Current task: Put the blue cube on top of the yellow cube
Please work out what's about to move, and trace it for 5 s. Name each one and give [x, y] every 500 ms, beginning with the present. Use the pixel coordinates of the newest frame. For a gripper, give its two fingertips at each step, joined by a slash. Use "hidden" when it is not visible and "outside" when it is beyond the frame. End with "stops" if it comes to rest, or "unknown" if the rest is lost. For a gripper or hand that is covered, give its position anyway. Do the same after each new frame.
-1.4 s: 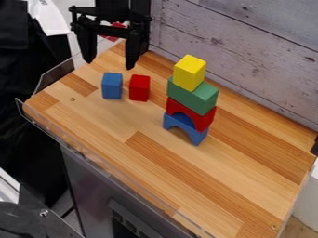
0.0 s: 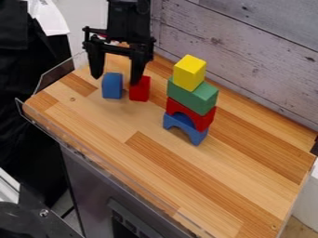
blue cube: [112, 85] [112, 85] [112, 85] [111, 85] [107, 73] [108, 44] [143, 23] [178, 11] [186, 28] [189, 41] [191, 49]
black robot gripper: [96, 79]/[134, 84] [89, 80]/[126, 85] [87, 86]/[123, 90] [87, 98]/[120, 100] [89, 88]/[117, 91] [89, 59]/[118, 66] [122, 38]/[151, 46] [156, 26]/[185, 35] [162, 43]/[191, 52] [165, 56]/[193, 66] [167, 64]/[195, 73]

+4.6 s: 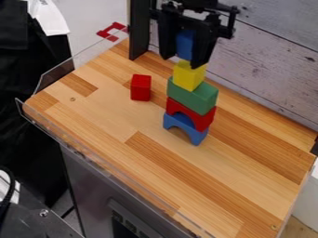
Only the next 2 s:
blue cube: [189, 44] [192, 50] [194, 54] stops
black robot gripper: [165, 59]/[194, 69] [166, 64]/[196, 74] [160, 65]/[201, 79] [150, 35]/[194, 48] [101, 32]/[144, 45]

